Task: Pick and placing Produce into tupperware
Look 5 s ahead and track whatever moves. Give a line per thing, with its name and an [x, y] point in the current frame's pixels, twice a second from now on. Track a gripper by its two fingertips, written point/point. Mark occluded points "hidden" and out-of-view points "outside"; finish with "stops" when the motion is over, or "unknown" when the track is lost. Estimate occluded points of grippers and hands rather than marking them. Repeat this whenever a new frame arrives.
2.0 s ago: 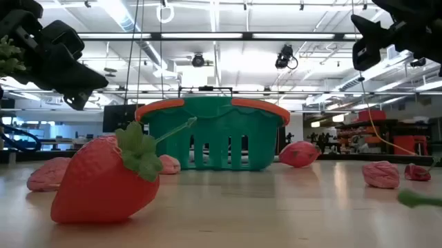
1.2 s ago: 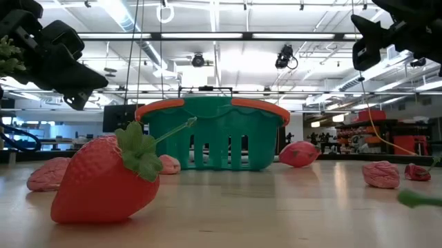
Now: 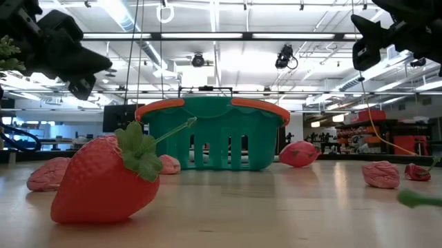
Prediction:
smooth pinkish-red oval fruit: [299, 154] [299, 154] [299, 154] [299, 154] [299, 154] [299, 154] [296, 154] [288, 151] [282, 142] [276, 92] [224, 89]
robot's left gripper: [110, 63]/[109, 61] [113, 56]/[108, 48] [115, 59]/[107, 44] [121, 61]/[116, 48] [121, 52]/[117, 41] [121, 52]/[118, 41] [121, 52]/[118, 42] [121, 52]/[118, 42] [121, 52]/[118, 42] [121, 52]/[118, 42] [121, 45]/[118, 35]
robot's right gripper: outside/[352, 17] outside/[351, 9] outside/[356, 1] [365, 0]/[346, 18] [333, 63]/[323, 73] [333, 136]/[319, 137] [313, 147]/[297, 146] [299, 167]/[287, 161] [288, 149]/[282, 146] [277, 98]/[276, 98] [226, 97]/[223, 97]

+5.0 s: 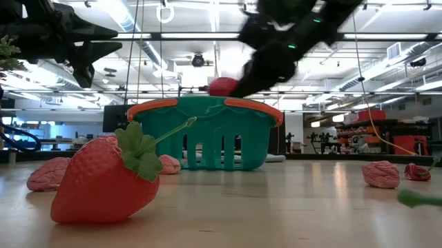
smooth pinkish-red oval fruit: [224, 89] [226, 133] [223, 151] [226, 152] [227, 152] [227, 152] [227, 152] [227, 152] [227, 152] [230, 152] [232, 152]
robot's left gripper: [121, 45]/[118, 35] [121, 46]/[118, 35] [124, 26]/[120, 15] [129, 40]/[126, 27] [124, 108]/[121, 98] [105, 153]/[102, 152] [116, 149]/[112, 147] [113, 141]/[109, 138] [101, 166]/[96, 166] [102, 169]/[99, 169] [194, 58]/[194, 58]
robot's right gripper: [226, 97]/[223, 97] [217, 138]/[211, 137] [234, 64]/[233, 64] [293, 47]/[293, 54] [319, 87]/[317, 88] [312, 83]/[311, 85] [312, 83]/[311, 85] [312, 82]/[310, 85] [312, 82]/[310, 85] [312, 82]/[310, 85] [309, 80]/[308, 83]

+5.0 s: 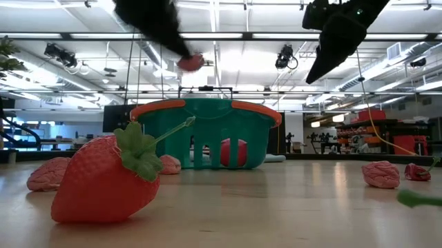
wrinkled pink fruit with stem: [191, 63] hidden [198, 158] stops
small dark red fruit with stem: [417, 172] [417, 172] [417, 172] [417, 172] [417, 172] [414, 171] [401, 167] [319, 123] [234, 96] hidden hidden
robot's left gripper: [194, 58]/[194, 58] [189, 102]/[190, 102] [201, 117]/[204, 117] [226, 79]/[229, 75] [236, 60]/[239, 55] [231, 64]/[233, 60] [203, 73]/[203, 71] [160, 44]/[160, 44] [148, 19]/[148, 17] [139, 10]/[139, 10] [98, 73]/[95, 69]
robot's right gripper: [309, 80]/[308, 83] [307, 79]/[307, 82] [313, 84]/[311, 89] [438, 122]/[396, 131] [429, 152]/[383, 150] [416, 184]/[382, 178] [380, 174]/[379, 174] [291, 102]/[291, 102] [207, 63]/[207, 63] [193, 96]/[196, 96] [242, 65]/[242, 69]

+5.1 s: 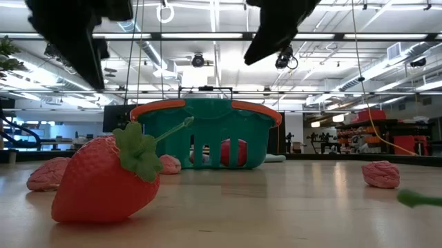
wrinkled pink fruit with stem: [198, 158] [198, 158] [198, 158] [198, 158] [198, 158] [198, 158] [198, 158] [203, 158] [211, 158] [211, 158] hidden
red strawberry: hidden hidden hidden hidden hidden [151, 154] hidden hidden [180, 152] [184, 154] [184, 154]
wrinkled pale pink fruit: [168, 165] [168, 165] [168, 165] [171, 165] [177, 165] [181, 165] stops
robot's left gripper: [101, 90]/[97, 84] [100, 141]/[97, 138] [113, 149]/[114, 145] [124, 149]/[125, 144] [127, 159]/[128, 157] [142, 101]/[142, 101] [169, 82]/[169, 82] [169, 99]/[170, 98] [189, 70]/[186, 62] [186, 148]/[175, 155] [193, 150]/[185, 157]

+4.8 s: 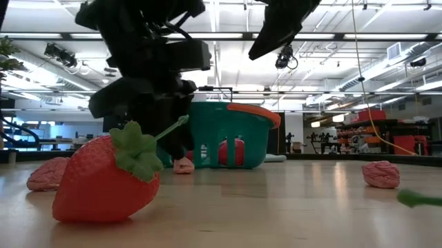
green basket with orange handles: [209, 134] [211, 136] [210, 134] [210, 134] [212, 134] [223, 135] [231, 135] stops
smooth pinkish-red oval fruit: [231, 152] [231, 152] [233, 152] [234, 152] [236, 152] [247, 152] [255, 152] stops
wrinkled pink fruit with stem: hidden hidden [217, 158] [217, 158] [219, 158] [229, 158] [236, 158] stops
red strawberry: [184, 154] hidden [184, 154] [184, 154] [184, 154] hidden [204, 154] stops
wrinkled pale pink fruit: [183, 165] [184, 165] [184, 165] [186, 164] [197, 163] [197, 163] [194, 160] [191, 100] [208, 109] [227, 156] [229, 156]
robot's left gripper: [193, 149]/[182, 158] [190, 152]/[182, 158] [192, 139]/[185, 142] [176, 150]/[178, 153] [176, 161]/[179, 167] [194, 157]/[203, 162] [200, 166]/[205, 169] [185, 93]/[186, 92] [214, 95]/[216, 95] [215, 104]/[219, 104] [232, 50]/[235, 45]
robot's right gripper: [251, 55]/[251, 58] [251, 55]/[251, 58] [251, 55]/[251, 58] [251, 55]/[251, 58] [252, 56]/[252, 59] [252, 56]/[252, 59] [253, 57]/[253, 59] [253, 57]/[253, 59] [255, 58]/[255, 61] [311, 60]/[304, 67] [377, 114]/[360, 124]

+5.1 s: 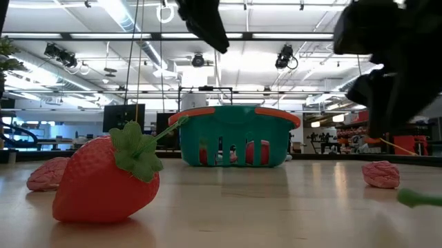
wrinkled pink walnut-like fruit: [381, 174] [381, 174] [240, 175] [242, 174] [245, 175] [253, 126] [265, 45] [261, 56] [240, 124] [223, 156] [223, 156]
robot's left gripper: [227, 49]/[229, 44] [221, 48]/[222, 42] [219, 48]/[222, 41] [206, 48]/[209, 39] [197, 39]/[197, 29] [193, 40]/[194, 30] [155, 50]/[156, 46] [125, 83]/[121, 79] [121, 108]/[111, 103] [75, 121]/[54, 111] [80, 180]/[59, 192]
robot's right gripper: [393, 124]/[374, 135] [408, 130]/[380, 140] [374, 172]/[352, 169] [263, 126]/[253, 131] [230, 171]/[225, 164] [247, 187]/[245, 180] [264, 51]/[264, 51] [251, 74]/[253, 75] [245, 109]/[248, 109] [245, 98]/[250, 99] [246, 98]/[251, 99]

